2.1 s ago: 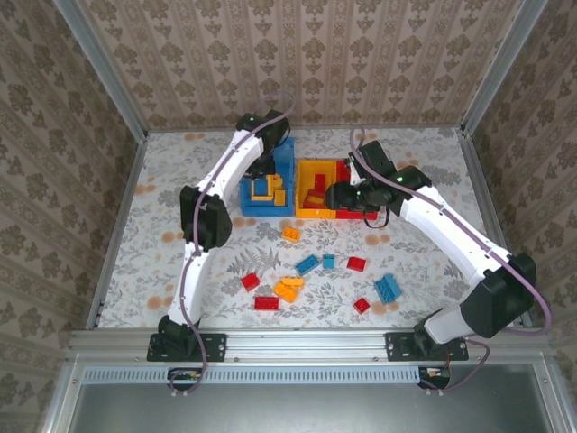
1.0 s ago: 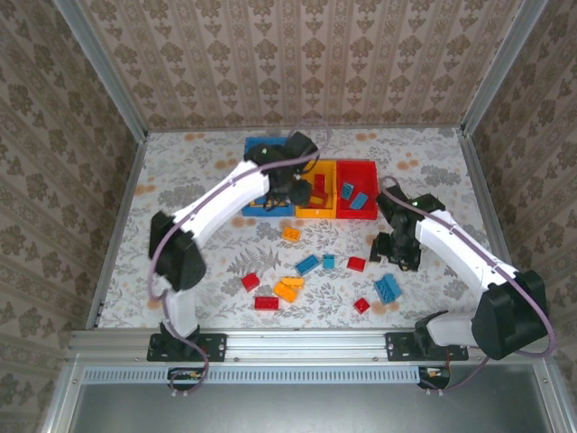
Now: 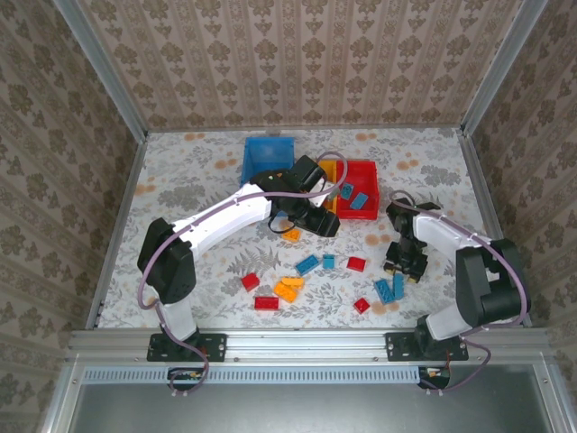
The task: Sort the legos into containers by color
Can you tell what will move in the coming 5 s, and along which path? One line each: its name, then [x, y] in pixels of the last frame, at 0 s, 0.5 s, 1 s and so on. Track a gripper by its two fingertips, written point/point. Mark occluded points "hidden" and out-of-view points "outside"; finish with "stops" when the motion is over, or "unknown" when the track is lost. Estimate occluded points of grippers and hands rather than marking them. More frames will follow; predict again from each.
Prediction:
long blue lego brick: [398, 286] [398, 286] [400, 285] [371, 205] [363, 186] [363, 186] hidden hidden hidden hidden hidden
small yellow lego brick: [291, 234] [291, 234] [291, 234] [291, 234] [291, 234] [291, 234] [291, 234] [291, 234] [289, 234] [277, 211] [266, 173]
robot's left gripper: [319, 227]/[334, 233] [334, 235]/[348, 243] [340, 244]/[353, 253] [307, 186]/[325, 191] [300, 185]/[319, 189] [287, 210]/[306, 215] [272, 229]/[294, 227] [279, 237]/[298, 219] [284, 242]/[293, 229] [267, 219]/[273, 212] [263, 170]/[270, 167]
robot's right gripper: [394, 274]/[409, 280] [395, 275]/[413, 285] [399, 283]/[406, 287] [369, 195]/[376, 197] [358, 176]/[366, 179] [351, 169]/[364, 174] [331, 202]/[351, 204] [329, 222]/[349, 221] [330, 223]/[349, 222] [329, 220]/[348, 219] [315, 188]/[335, 187]

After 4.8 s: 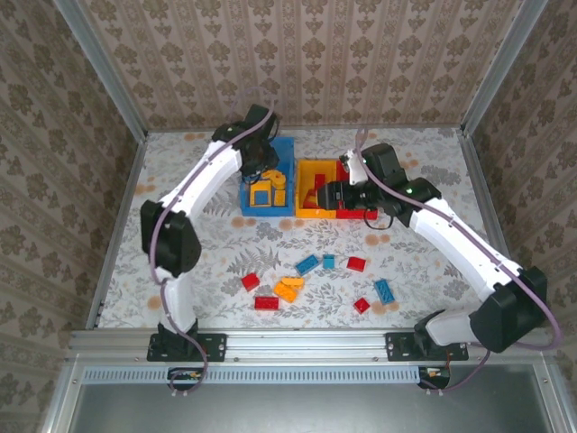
long blue lego brick: [384, 290] [384, 290] [384, 290] [384, 290] [384, 290] [375, 256] [363, 212] hidden hidden hidden hidden
square red lego brick: [250, 281] [250, 281] [250, 281] [250, 281] [250, 281] [250, 281] [250, 281] [250, 281] [250, 281] [250, 281] [263, 255]
robot's left gripper: [260, 171]/[268, 167] [261, 167]/[268, 166] [256, 172]/[269, 171] [256, 163]/[276, 162] [292, 225]/[311, 232] [293, 219]/[311, 226] [295, 205]/[314, 210] [286, 216]/[306, 221] [233, 263]/[263, 258] [240, 285]/[264, 276] [245, 280]/[257, 275]
robot's right gripper: [319, 198]/[339, 196] [315, 187]/[335, 187] [319, 197]/[341, 198] [352, 233]/[375, 235] [372, 292]/[397, 294] [376, 290]/[384, 291] [361, 204]/[369, 205] [353, 186]/[369, 191] [314, 210]/[337, 207] [311, 236]/[331, 232] [313, 238]/[331, 234]

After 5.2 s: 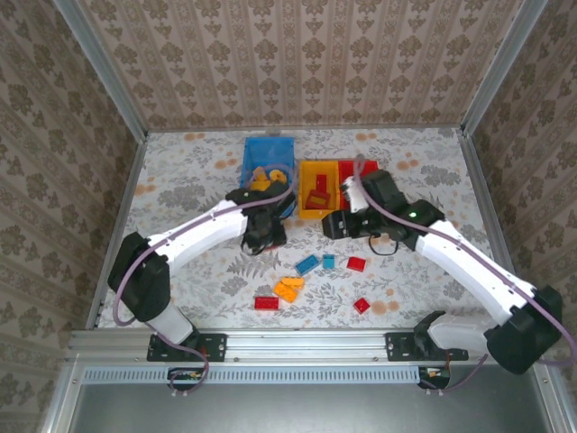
square red lego brick: [269, 244] hidden hidden hidden hidden [320, 180] [320, 180] [320, 180] [320, 180] [320, 180] hidden
red lego brick: [356, 263] [356, 263] [356, 263] hidden hidden hidden [356, 263] [358, 262] [360, 250] [339, 218] [315, 188]
robot's left gripper: [263, 248]/[276, 244] [309, 186]/[322, 186] [306, 180]/[324, 180] [302, 183]/[325, 184] [268, 252]/[289, 263] [242, 256]/[265, 262] [240, 254]/[263, 259] [241, 252]/[264, 258] [242, 251]/[265, 257] [242, 224]/[268, 225] [250, 210]/[277, 210]
robot's right gripper: [324, 227]/[342, 224] [355, 203]/[374, 207] [357, 205]/[377, 210] [355, 216]/[375, 217] [328, 271]/[348, 261] [335, 274]/[360, 266] [350, 266]/[376, 261] [355, 269]/[377, 260] [359, 261]/[369, 258] [327, 208]/[337, 208] [311, 177]/[320, 178]

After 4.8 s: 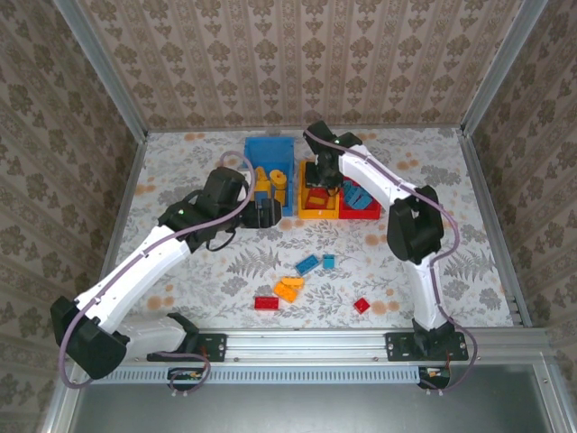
robot's left gripper: [249, 210]/[276, 210] [251, 210]/[278, 210] [259, 222]/[284, 228] [279, 267]/[293, 291] [290, 272]/[298, 291] [294, 278]/[299, 290] [292, 277]/[298, 291] [292, 283]/[296, 291] [287, 267]/[291, 273] [263, 191]/[269, 194] [266, 163]/[272, 164]
robot's right gripper: [313, 186]/[322, 187] [304, 173]/[319, 176] [318, 177]/[333, 179] [337, 246]/[358, 246] [348, 254]/[368, 255] [348, 255]/[369, 257] [348, 257]/[369, 258] [348, 258]/[369, 260] [337, 259]/[355, 260] [311, 232]/[328, 233] [291, 191]/[309, 193]

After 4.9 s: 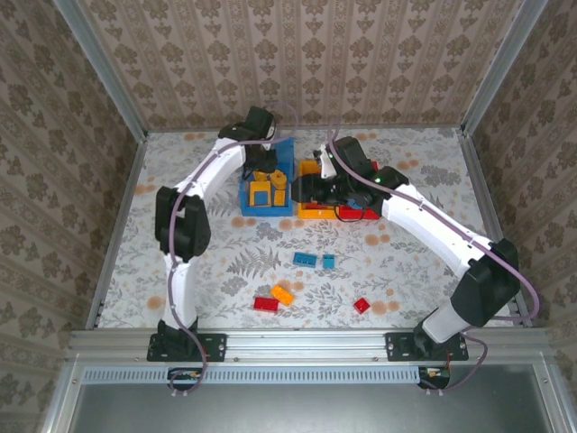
long blue lego brick: [305, 260] [305, 260] [305, 260] hidden hidden hidden hidden [360, 181] stops
robot's left gripper: [263, 167]/[269, 168] [258, 161]/[270, 161] [258, 159]/[278, 160] [242, 202]/[268, 200] [224, 249]/[249, 249] [243, 236]/[267, 236] [294, 197]/[318, 200] [307, 214]/[329, 225] [338, 267]/[351, 292] [346, 284]/[363, 309] [349, 291]/[367, 314]
robot's right gripper: [292, 194]/[310, 196] [293, 193]/[312, 195] [318, 237]/[338, 233] [309, 271]/[326, 254] [305, 268]/[317, 253] [315, 240]/[322, 235] [359, 180]/[367, 181] [350, 175]/[366, 179] [366, 162]/[388, 169] [393, 199]/[419, 208] [400, 204]/[426, 213]

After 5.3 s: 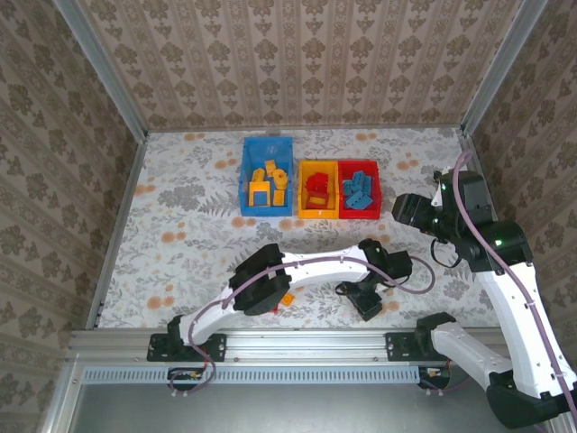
small blue lego brick: hidden [328, 262] [328, 262] hidden hidden hidden hidden hidden [342, 231] [351, 212] [360, 192]
robot's left gripper: [349, 298]/[362, 315] [355, 300]/[360, 307] [323, 214]/[331, 217] [314, 180]/[321, 180] [313, 184]/[329, 185] [261, 178]/[280, 175] [219, 232]/[240, 227] [240, 245]/[260, 245] [247, 244]/[266, 245] [284, 207]/[305, 214] [276, 249]/[296, 265]
robot's right gripper: [400, 206]/[426, 214] [401, 208]/[426, 217] [370, 199]/[391, 205] [348, 199]/[367, 206] [347, 202]/[366, 208] [312, 258]/[332, 246] [325, 265]/[351, 258] [321, 262]/[342, 262] [330, 245]/[339, 246] [354, 188]/[363, 190] [350, 186]/[368, 190]

